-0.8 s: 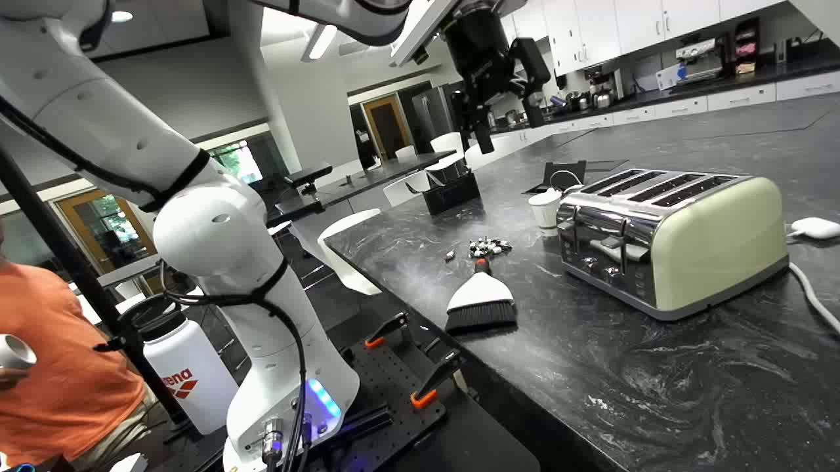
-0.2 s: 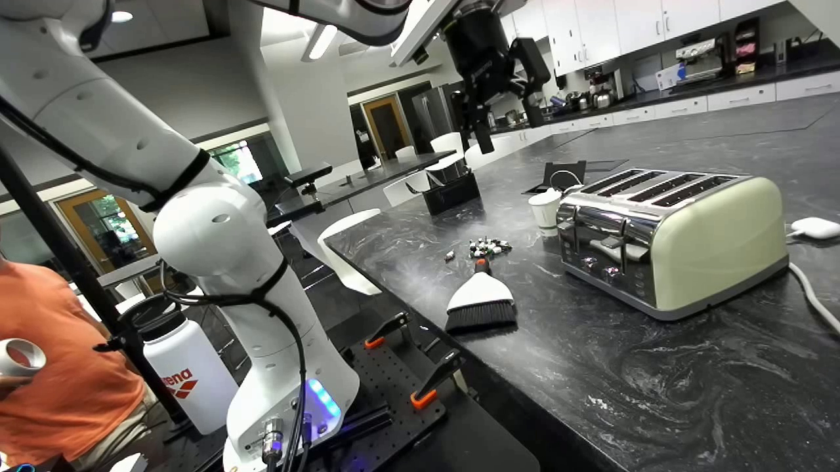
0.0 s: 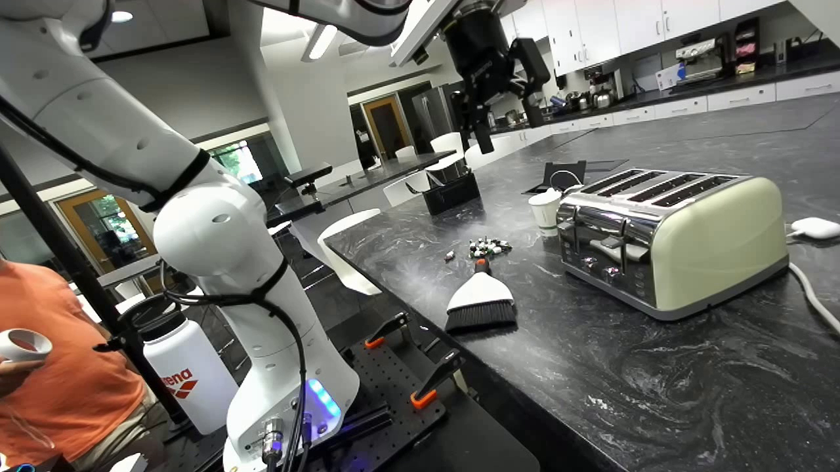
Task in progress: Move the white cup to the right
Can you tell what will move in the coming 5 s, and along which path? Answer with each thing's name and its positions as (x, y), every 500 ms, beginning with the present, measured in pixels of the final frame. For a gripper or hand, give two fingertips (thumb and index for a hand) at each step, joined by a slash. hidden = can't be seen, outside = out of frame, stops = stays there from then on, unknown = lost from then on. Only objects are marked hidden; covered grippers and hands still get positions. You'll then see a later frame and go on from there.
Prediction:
human hand: (26, 358)/(43, 362) (83, 334)/(100, 342) (123, 339)/(140, 348) (146, 356)/(162, 366) (156, 371)/(172, 382) (160, 380)/(175, 391) (159, 385)/(175, 396) (158, 386)/(174, 396) (154, 381)/(170, 391) (127, 365)/(146, 376) outside
gripper: (539, 127)/(492, 151) (533, 115)/(491, 139) (513, 112)/(481, 131) (532, 134)/(503, 145) (559, 151)/(530, 159) (569, 172)/(540, 176) (572, 190)/(544, 193) (571, 204)/(550, 205) (563, 207)/(558, 207) (555, 199)/(554, 200) (545, 184)/(544, 184)

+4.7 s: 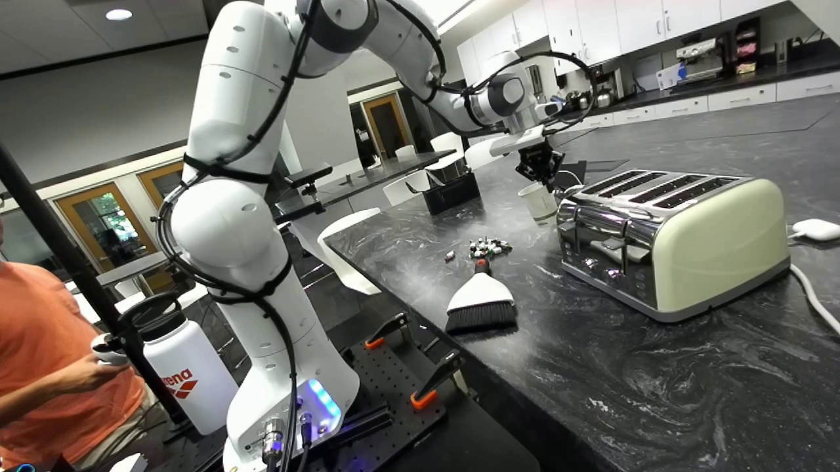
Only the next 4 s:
white paper cup: (538, 199) (526, 204) (513, 208) (521, 259) (554, 296) (573, 313) (580, 319) stops
gripper: (551, 191)/(550, 191) (538, 183)/(537, 184) (532, 195)/(530, 195) (538, 250)/(537, 250) (565, 288)/(564, 287) (584, 309)/(583, 308) (605, 317)/(593, 304) (637, 269)/(596, 251) (578, 168)/(532, 173)

